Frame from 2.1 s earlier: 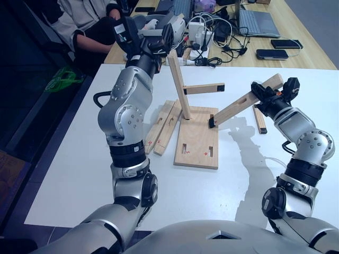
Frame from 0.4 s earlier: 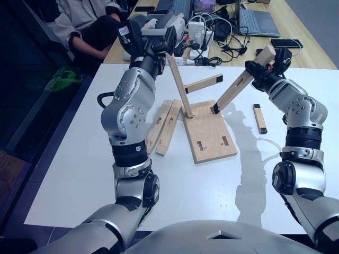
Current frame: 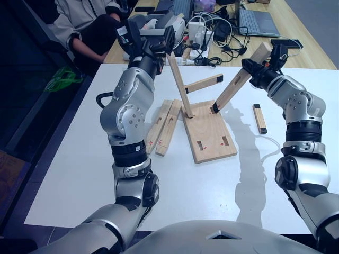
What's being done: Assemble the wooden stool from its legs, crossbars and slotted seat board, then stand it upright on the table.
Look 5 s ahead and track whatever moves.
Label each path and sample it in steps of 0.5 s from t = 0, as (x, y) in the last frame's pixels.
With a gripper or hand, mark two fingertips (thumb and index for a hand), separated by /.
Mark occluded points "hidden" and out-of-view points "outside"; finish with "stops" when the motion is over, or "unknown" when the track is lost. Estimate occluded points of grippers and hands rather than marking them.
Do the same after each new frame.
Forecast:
left gripper: (143, 32)/(171, 27) (138, 22)/(166, 15) (140, 11)/(169, 4) (138, 10)/(165, 4) (138, 19)/(165, 12) (140, 19)/(167, 12) (143, 20)/(170, 14) (145, 19)/(172, 12) (145, 12)/(172, 6) (146, 6)/(174, 1) (148, 3)/(176, 0)
human hand on the left: (110, 51)/(114, 53) (110, 55)/(114, 58) (115, 45)/(119, 47) (116, 44)/(120, 46) (116, 43)/(120, 45) (117, 42)/(121, 45) (117, 43)/(121, 45) (117, 43)/(121, 46) (116, 44)/(120, 46) stops

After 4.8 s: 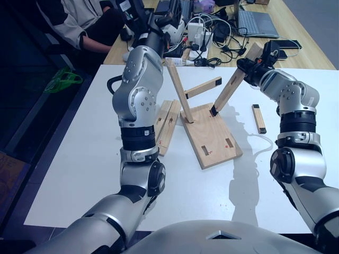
slotted wooden seat board: (210, 135) (210, 135) (211, 136) (214, 137) (215, 138) (215, 138) (214, 138) (212, 139) (213, 139) (216, 139) (219, 140)
wooden leg with crossbar attached: (180, 90) (180, 90) (181, 90) (186, 91) (188, 91) (188, 91) (185, 92) (182, 93) (182, 94) (185, 96) (186, 97)
wooden leg with black-taped tenon: (237, 79) (237, 79) (239, 79) (242, 80) (244, 81) (245, 82) (242, 82) (239, 82) (235, 81) (232, 81) (231, 82)
wooden crossbar with black ends: (203, 88) (203, 88) (205, 88) (209, 89) (212, 89) (211, 89) (208, 90) (205, 91) (206, 91) (208, 92) (209, 93)
left gripper: (148, 3)/(176, 0) (148, 3)/(176, 0) (149, 4)/(177, 1) (151, 8)/(178, 4) (152, 10)/(180, 5) (153, 9)/(181, 3) stops
right gripper: (237, 61)/(248, 59) (238, 61)/(249, 59) (239, 61)/(250, 59) (240, 63)/(252, 61) (242, 64)/(254, 62) (244, 64)/(256, 62) (241, 64)/(253, 62) (237, 64)/(249, 61) (232, 63)/(244, 62) (227, 66)/(239, 64) (223, 71)/(235, 69)

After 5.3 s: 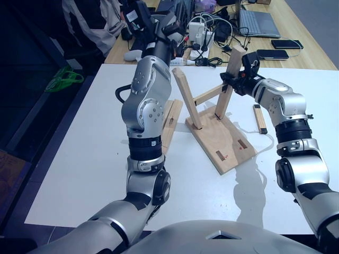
slotted wooden seat board: (220, 140) (220, 141) (220, 140) (218, 141) (218, 141) (215, 142) (209, 147) (207, 144) (203, 145) (201, 158) (210, 166)
wooden leg with crossbar attached: (188, 98) (187, 99) (187, 98) (184, 100) (183, 100) (178, 102) (176, 100) (184, 89) (185, 89) (195, 96) (205, 104)
wooden leg with black-taped tenon: (230, 83) (229, 85) (231, 84) (228, 84) (227, 84) (223, 83) (224, 90) (233, 89) (239, 93) (249, 112) (261, 120)
wooden crossbar with black ends: (209, 94) (209, 97) (209, 96) (207, 97) (207, 97) (202, 98) (202, 101) (209, 96) (211, 99) (220, 111) (231, 119)
left gripper: (153, 7)/(181, 2) (153, 7)/(181, 2) (155, 11)/(183, 6) (147, 5)/(175, 1) (101, 63)/(126, 66) (151, 106)/(172, 104) (153, 102)/(174, 101) (159, 89)/(181, 89) (161, 88)/(183, 89) (169, 82)/(191, 85) (165, 66)/(189, 67)
right gripper: (220, 75)/(233, 71) (218, 81)/(230, 76) (222, 79)/(235, 76) (229, 62)/(244, 58) (290, 42)/(304, 43) (225, 77)/(231, 74) (225, 86)/(232, 83) (230, 94)/(237, 92) (231, 99)/(239, 95) (237, 97)/(247, 93) (244, 75)/(257, 73)
human hand on the right: (122, 17)/(125, 21) (122, 17)/(125, 21) (123, 17)/(127, 21) outside (122, 20)/(127, 21) (115, 16)/(120, 19) (119, 17)/(124, 19) (121, 17)/(125, 19) (120, 17)/(124, 19) outside outside

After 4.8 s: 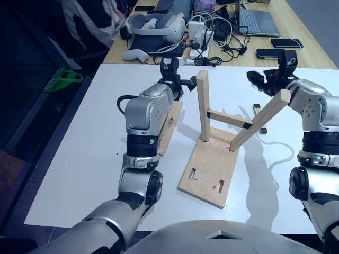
slotted wooden seat board: (210, 167) (210, 166) (213, 165) (226, 164) (228, 159) (222, 151) (221, 152) (217, 154) (215, 158) (220, 167) (221, 169)
wooden leg with crossbar attached: (204, 105) (207, 104) (212, 103) (222, 103) (215, 101) (205, 95) (203, 96) (200, 98) (196, 102) (191, 115) (190, 117)
wooden leg with black-taped tenon: (261, 120) (261, 120) (265, 119) (277, 117) (269, 107) (258, 99) (257, 100) (254, 102) (250, 105) (245, 109) (245, 110)
wooden crossbar with black ends: (230, 119) (232, 118) (237, 118) (245, 116) (239, 110) (230, 104) (229, 105) (226, 107) (222, 110) (218, 118) (218, 120)
left gripper: (172, 76)/(194, 78) (155, 50)/(180, 49) (143, 30)/(169, 26) (146, 30)/(173, 27) (148, 28)/(174, 25) (149, 26)/(174, 23) (149, 31)/(175, 28) (149, 43)/(174, 42) (148, 53)/(173, 52) stops
right gripper: (247, 74)/(261, 72) (238, 76)/(252, 74) (228, 82)/(242, 79) (221, 102)/(234, 95) (218, 108)/(230, 97) (209, 102)/(220, 88) outside outside (256, 44)/(266, 35) (254, 11)/(265, 7) (214, 49)/(226, 40)
human hand on the right: outside outside outside outside (105, 28)/(112, 32) (109, 29)/(115, 31) (122, 27)/(128, 29) (123, 26)/(129, 27) stops

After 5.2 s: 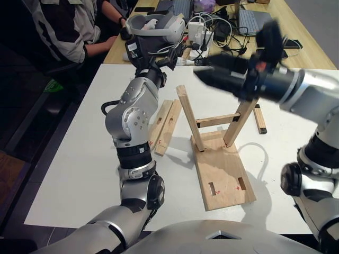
slotted wooden seat board: (221, 169) (221, 169) (225, 162) (233, 149) (235, 146) (235, 146) (237, 144) (237, 143) (241, 144) stops
wooden leg with crossbar attached: (190, 117) (190, 117) (195, 112) (203, 102) (204, 101) (204, 101) (206, 99) (206, 99) (210, 104) (213, 105) (213, 104)
wooden leg with black-taped tenon: (245, 110) (245, 110) (247, 104) (250, 90) (249, 88) (249, 88) (249, 86) (248, 86) (249, 86) (253, 86) (253, 86)
wooden crossbar with black ends: (218, 120) (218, 120) (221, 114) (227, 102) (228, 100) (228, 100) (228, 98) (228, 98) (230, 101) (233, 101) (233, 101)
left gripper: (148, 50)/(174, 49) (147, 50)/(172, 49) (147, 50)/(172, 49) (147, 48)/(172, 47) (161, 38)/(186, 37) (193, 12)/(218, 13) (208, 56)/(232, 62) (204, 62)/(225, 71) (210, 74)/(225, 82) (217, 77)/(228, 86) (214, 60)/(229, 69)
right gripper: (194, 72)/(206, 59) (209, 146)/(214, 132) (216, 146)/(222, 134) (224, 135)/(232, 124) (231, 144)/(239, 131) (234, 162)/(240, 151) (236, 157)/(243, 147) (235, 155)/(242, 144) (238, 151)/(246, 141) (238, 150)/(245, 139) (238, 149)/(245, 139)
human hand on the left: (115, 36)/(120, 39) (115, 37)/(119, 40) (115, 38)/(119, 40) (115, 38)/(120, 40) (122, 31)/(127, 32) (141, 13)/(145, 9) (151, 14)/(155, 9) (146, 2)/(150, 0) stops
human hand on the right: (126, 26)/(131, 28) (127, 26)/(132, 28) (127, 26)/(132, 28) (126, 26)/(132, 27) (130, 21)/(136, 21) (145, 6)/(152, 4) (147, 6)/(154, 5) outside outside outside outside

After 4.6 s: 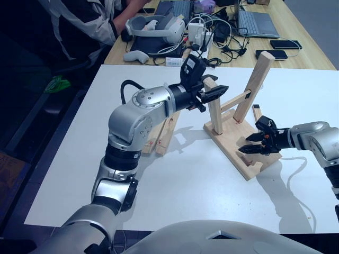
slotted wooden seat board: (242, 143) (242, 143) (241, 142) (241, 142) (241, 142) (241, 142) (241, 142) (234, 133) (228, 124) (226, 122) (226, 122)
wooden leg with crossbar attached: (213, 105) (213, 104) (212, 103) (212, 103) (212, 103) (212, 103) (212, 103) (206, 95) (200, 85) (198, 80) (198, 80)
wooden leg with black-taped tenon: (254, 86) (252, 86) (251, 85) (251, 85) (251, 85) (251, 85) (251, 85) (243, 77) (238, 70) stops
wooden crossbar with black ends: (234, 102) (233, 101) (232, 99) (232, 99) (232, 99) (232, 99) (232, 99) (226, 91) (220, 83) (219, 80) (219, 80)
left gripper: (218, 78)/(229, 87) (212, 56)/(229, 65) (207, 34)/(228, 42) (211, 49)/(233, 58) (216, 63)/(238, 73) (218, 54)/(241, 62) (193, 14)/(218, 17) (168, 0)/(194, 0) (157, 6)/(183, 4) (145, 13)/(171, 10) (129, 31)/(155, 29)
right gripper: (238, 149)/(245, 139) (237, 148)/(244, 138) (236, 148)/(244, 138) (235, 148)/(242, 138) (234, 148)/(241, 138) (233, 148)/(240, 138) (230, 145)/(238, 136) (221, 134)/(231, 126) (212, 116)/(225, 109) (210, 95)/(225, 89) (220, 102)/(236, 91)

